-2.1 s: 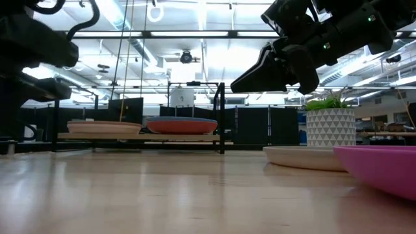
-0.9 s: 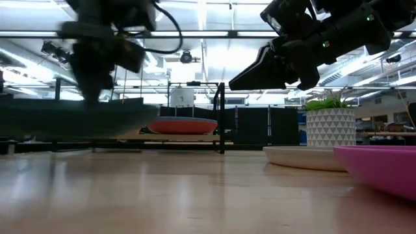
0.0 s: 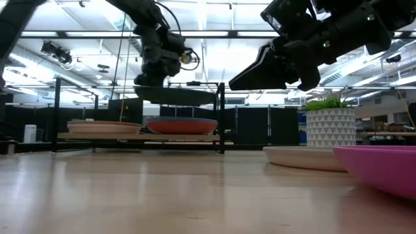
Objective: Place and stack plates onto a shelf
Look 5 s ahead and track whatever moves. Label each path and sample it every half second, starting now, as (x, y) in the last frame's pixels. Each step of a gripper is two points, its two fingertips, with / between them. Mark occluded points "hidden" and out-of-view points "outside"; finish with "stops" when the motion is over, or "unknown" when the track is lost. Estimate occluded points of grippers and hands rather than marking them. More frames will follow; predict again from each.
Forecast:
dark green plate: (177, 96) (181, 116) (182, 122) (182, 123) (182, 123) (182, 123) (182, 123) (182, 123) (182, 123) hidden (182, 123)
beige plate: (326, 158) (326, 158) (326, 158) (326, 158) (326, 158) (326, 158) (318, 158) (304, 159) (301, 159) (300, 159) (238, 116)
robot's left gripper: (157, 98)/(157, 98) (159, 114)/(159, 114) (167, 109)/(171, 107) (177, 90)/(175, 87) (211, 95)/(206, 94) (226, 101)/(218, 102) (198, 123)/(186, 125) (213, 134)/(199, 139) (249, 130)/(235, 139) (248, 157)/(237, 165) (179, 109)/(178, 110)
robot's right gripper: (230, 87)/(230, 85) (232, 90)/(231, 89) (233, 93)/(232, 91) (248, 98)/(248, 95) (260, 100)/(261, 99) (319, 135)/(319, 135) (320, 163)/(320, 162) (311, 105)/(311, 106) (324, 86)/(324, 88) (317, 82)/(317, 83) (316, 81)/(316, 83)

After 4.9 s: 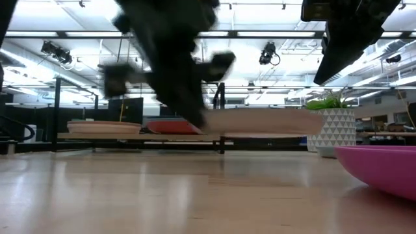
beige plate: (260, 123) (151, 88) (120, 105) (107, 111) (104, 118) (104, 121) (105, 121) (104, 123) stops
robot's left gripper: (206, 127)/(206, 128) (114, 70)/(114, 70) (113, 99)/(113, 99) (111, 106)/(111, 106) (112, 120)/(112, 120) (111, 121)/(111, 121) (106, 113)/(107, 115) (101, 122)/(102, 124) (131, 99)/(130, 98) (136, 92)/(132, 91) (133, 93)/(129, 92)
robot's right gripper: (317, 82)/(317, 83) (307, 70)/(307, 71) (300, 66)/(299, 68) (295, 65)/(294, 66) (295, 64)/(294, 66) (295, 64)/(294, 66) (295, 63)/(294, 65) (295, 62)/(294, 64) (292, 64)/(291, 66) (324, 117)/(324, 117) (344, 139)/(344, 135)

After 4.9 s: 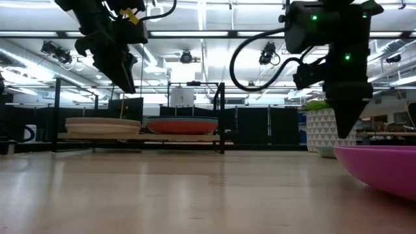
light green plate: (365, 153) (365, 153) (358, 152) (328, 141) (273, 111) (238, 83) (215, 60) (197, 58) (161, 63) (131, 76) (114, 94)
robot's left gripper: (133, 93)/(129, 92) (133, 93)/(130, 92) (134, 93)/(130, 92) (146, 74)/(137, 72) (170, 57)/(153, 61) (195, 56)/(180, 66) (194, 55)/(183, 62) (179, 57)/(177, 58) (147, 65)/(145, 65) (133, 68)/(133, 69) (115, 96)/(115, 97)
robot's right gripper: (343, 139)/(342, 134) (347, 147)/(348, 144) (350, 154)/(350, 154) (337, 140)/(337, 140) (289, 86)/(288, 86) (268, 54)/(267, 55) (250, 27)/(250, 27) (245, 14)/(240, 20) outside outside/(254, 4) outside/(255, 9)

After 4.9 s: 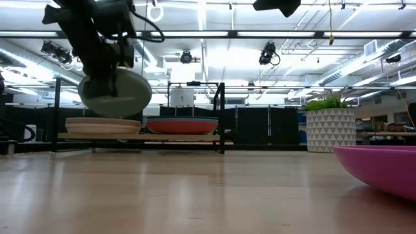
light green plate: (115, 93) (108, 100) (104, 107) (104, 114) (103, 119) stops
magenta plate: (410, 171) (410, 171) (410, 171) (410, 171) (410, 171) (410, 171) (410, 171) (410, 169) (402, 102) (337, 25) (317, 9)
robot's left gripper: (116, 93)/(116, 94) (110, 102)/(109, 103) (105, 105)/(104, 110) (113, 105)/(112, 108) (118, 107)/(119, 112) (132, 94)/(133, 98) (147, 81)/(145, 81) (145, 80)/(141, 80) (155, 24)/(140, 27) (144, 13)/(127, 27) (189, 17)/(177, 35)
robot's right gripper: outside/(255, 8) outside/(255, 9) outside/(255, 9) outside/(257, 9) outside/(258, 9) (275, 9)/(267, 24) (355, 118)/(336, 129) (397, 158)/(377, 162) (368, 137)/(365, 139) (285, 89)/(285, 90) (275, 85)/(274, 86)

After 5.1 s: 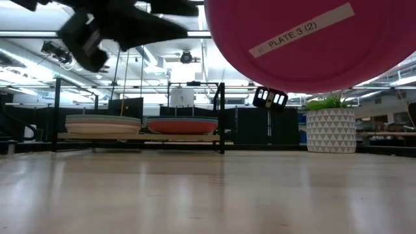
magenta plate: (315, 8) (311, 4) (291, 2) (260, 15) (189, 40) (172, 74) (177, 100) (182, 114) (182, 116) stops
robot's left gripper: (196, 14)/(185, 33) (222, 2)/(211, 22) (218, 14)/(214, 18) (201, 27)/(196, 31) (148, 38)/(144, 40) (146, 79)/(144, 81) (165, 103)/(164, 105) (171, 102)/(167, 110) (169, 98)/(168, 102) (175, 95)/(175, 100) (167, 61)/(165, 59)
robot's right gripper: (273, 84)/(273, 86) (267, 82)/(266, 84) (254, 73)/(253, 79) (246, 59)/(243, 79) (280, 40)/(278, 53) (285, 35)/(283, 45) (283, 41)/(281, 50) (284, 40)/(282, 49) (281, 36)/(280, 46) (282, 37)/(280, 46) (266, 37)/(263, 43)

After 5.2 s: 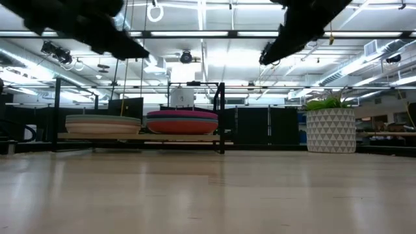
robot's left gripper: (151, 56)/(146, 53) (122, 45)/(116, 41) (111, 38)/(103, 32) (105, 38)/(96, 31) (104, 55)/(94, 51) (103, 58)/(92, 56) stops
robot's right gripper: (265, 58)/(263, 62) (276, 65)/(275, 68) (295, 81)/(295, 84) (303, 80)/(302, 83) (303, 70)/(302, 74) (303, 77)/(303, 81) stops

